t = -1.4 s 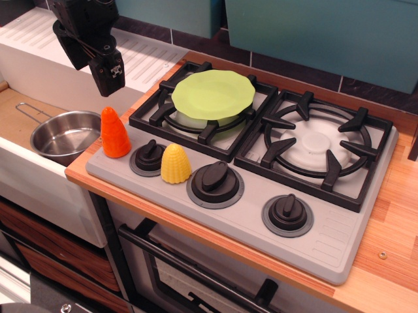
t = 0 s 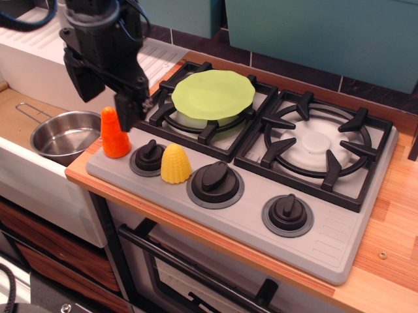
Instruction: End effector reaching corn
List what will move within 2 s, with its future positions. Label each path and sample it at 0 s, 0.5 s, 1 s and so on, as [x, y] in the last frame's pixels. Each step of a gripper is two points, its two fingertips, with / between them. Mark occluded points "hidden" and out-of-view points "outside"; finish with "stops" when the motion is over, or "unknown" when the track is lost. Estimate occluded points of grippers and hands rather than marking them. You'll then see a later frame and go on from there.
black robot gripper: [93, 98]/[128, 129] [112, 115]/[151, 146] [128, 129]/[167, 161] [136, 140]/[174, 173] [145, 151]/[181, 185]

